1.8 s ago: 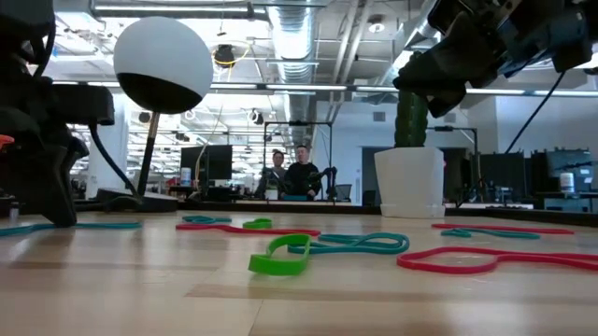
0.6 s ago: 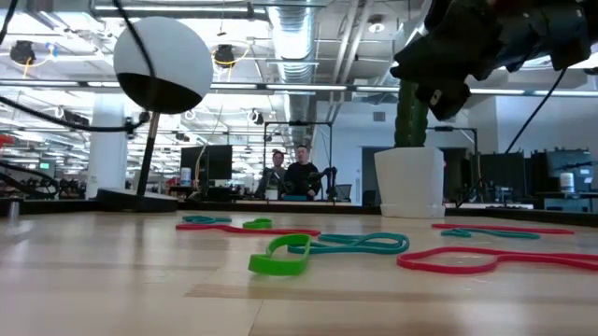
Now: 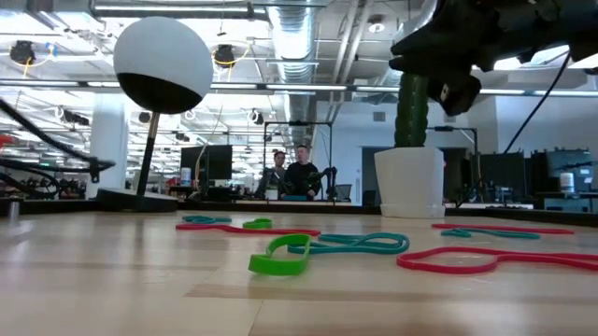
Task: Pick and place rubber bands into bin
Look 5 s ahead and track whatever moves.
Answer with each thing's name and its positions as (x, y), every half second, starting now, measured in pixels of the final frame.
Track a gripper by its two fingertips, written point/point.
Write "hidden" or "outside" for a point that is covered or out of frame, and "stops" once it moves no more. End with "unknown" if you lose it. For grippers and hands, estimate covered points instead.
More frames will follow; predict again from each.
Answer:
robot's left gripper: outside outside outside (134, 30)/(125, 24) (207, 138)/(203, 136) (199, 196)/(198, 196) (198, 218)/(198, 218) (208, 231)/(208, 232) (203, 141)/(203, 141) outside outside
robot's right gripper: (391, 54)/(389, 65) (387, 49)/(385, 60) (367, 56)/(367, 65) (350, 111)/(351, 121) (333, 95)/(335, 109) (334, 106)/(336, 117) (330, 111)/(334, 121) (332, 108)/(335, 119) (337, 100)/(339, 115) (357, 100)/(355, 118) (367, 94)/(363, 113)

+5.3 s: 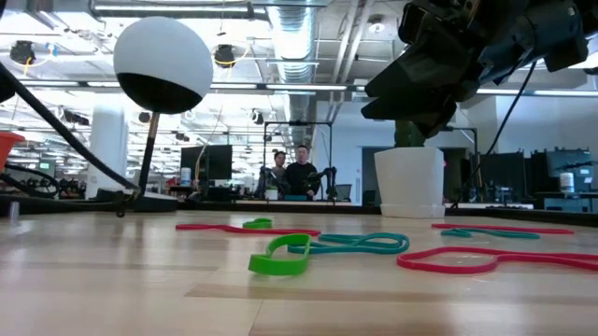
teal rubber band: (489, 233) (489, 233) (489, 233) (490, 233) (490, 233) (489, 233) (428, 116) hidden hidden hidden hidden
robot's left gripper: outside (61, 40)/(40, 28) (141, 62)/(136, 58) (156, 78)/(153, 76) (168, 49)/(166, 47) (170, 44)/(167, 42) (169, 49)/(166, 46) (166, 66)/(167, 63) (165, 68)/(166, 64) (165, 69)/(166, 65) (163, 72)/(164, 69)
robot's right gripper: (367, 95)/(363, 114) (360, 104)/(358, 119) (437, 157)/(433, 164) (467, 228)/(465, 226) (470, 230)/(471, 226) (468, 241)/(470, 238) (412, 171)/(413, 171) outside outside outside outside

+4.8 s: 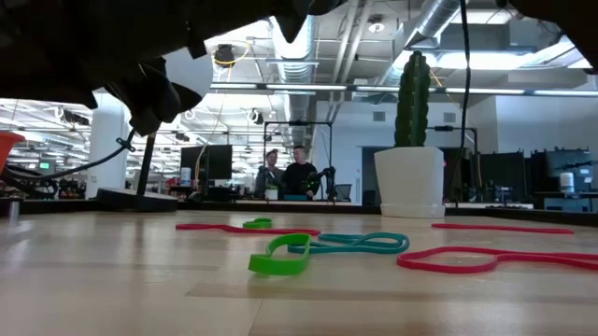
robot's left gripper: (164, 70)/(165, 66) (163, 73)/(164, 69) (153, 86)/(153, 82) (184, 121)/(184, 116) (213, 187)/(212, 185) (241, 222)/(240, 222) (230, 230)/(227, 229) (225, 229)/(220, 227) stops
robot's right gripper: outside outside outside outside outside outside outside/(488, 10) (499, 68)/(482, 82) (488, 111)/(472, 122) (455, 141)/(444, 148) (448, 137)/(437, 146)

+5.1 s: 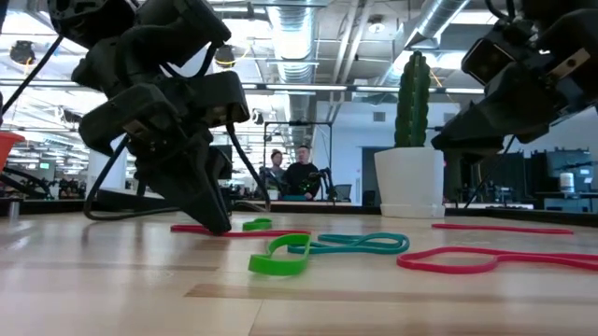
teal rubber band: (352, 244) (352, 244) (352, 244) (352, 244) (352, 244) (352, 244) (352, 244) (352, 244) (352, 244) (346, 235) (329, 213)
robot's left gripper: (227, 232)/(223, 232) (223, 247)/(223, 247) (175, 89)/(175, 89) outside outside outside outside outside (11, 64)/outside (21, 59)/(0, 49) (37, 59)/(19, 49)
robot's right gripper: (443, 136)/(433, 145) (436, 138)/(427, 147) (441, 133)/(430, 142) (420, 135)/(416, 145) (411, 136)/(408, 147) (410, 125)/(405, 134) (380, 91)/(376, 102) (406, 145)/(398, 156) (390, 226)/(391, 231) (377, 246)/(380, 247) (300, 147)/(300, 148)

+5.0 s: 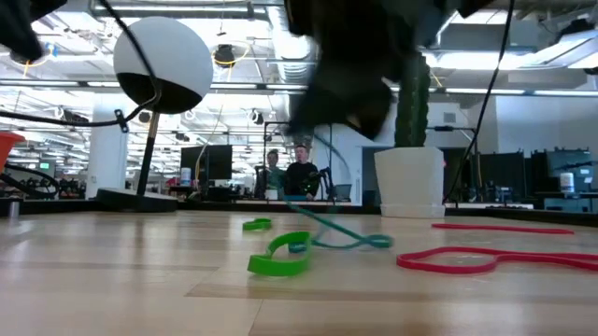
teal rubber band: (329, 213) (204, 111) (188, 114) (179, 121) (194, 112) (56, 131) hidden hidden hidden hidden hidden
wide green rubber band: (279, 256) (197, 258) (184, 263) stops
robot's left gripper: (37, 59)/(19, 49) (138, 29)/(126, 21) (185, 53)/(174, 47) (205, 56)/(199, 52) (183, 51)/(183, 51) (99, 11)/(99, 11) outside outside outside (53, 68)/(41, 61) (152, 83)/(151, 81)
robot's right gripper: (300, 147)/(300, 148) (198, 23)/(198, 23) (197, 23)/(197, 23) (197, 27)/(197, 27) (193, 18)/(197, 35) (194, 20)/(203, 52) (202, 45)/(211, 72) (203, 48)/(212, 74) (217, 72)/(226, 97) (246, 95)/(251, 116) (445, 176)/(447, 176)

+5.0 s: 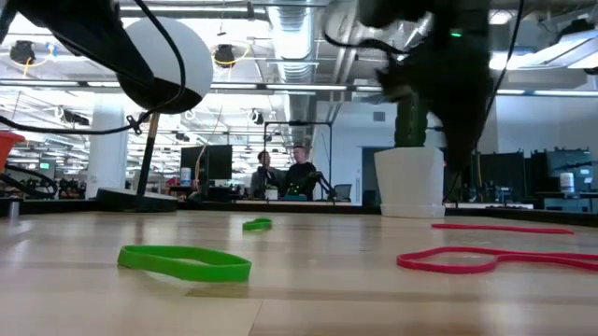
red rubber band: (502, 229) (502, 229) (502, 229) (502, 229) (457, 213) (320, 147) (184, 75) (166, 99) (162, 111) (151, 122) (139, 133)
robot's left gripper: (152, 83)/(151, 81) (161, 95)/(161, 94) (160, 96)/(159, 94) (160, 95)/(159, 94) (169, 89)/(169, 88) (185, 74)/(185, 73) (213, 39)/(211, 34) (204, 57)/(204, 52) (206, 54)/(206, 51) (205, 53)/(205, 53) (196, 49)/(196, 49)
robot's right gripper: (445, 176)/(447, 176) (473, 194)/(472, 192) (471, 223)/(471, 222) (461, 231)/(461, 229) (454, 221)/(454, 221) (320, 94)/(320, 94) (201, 28)/(201, 28) (198, 60)/(198, 60) (194, 50)/(194, 50) (196, 56)/(196, 57) (197, 56)/(202, 66)

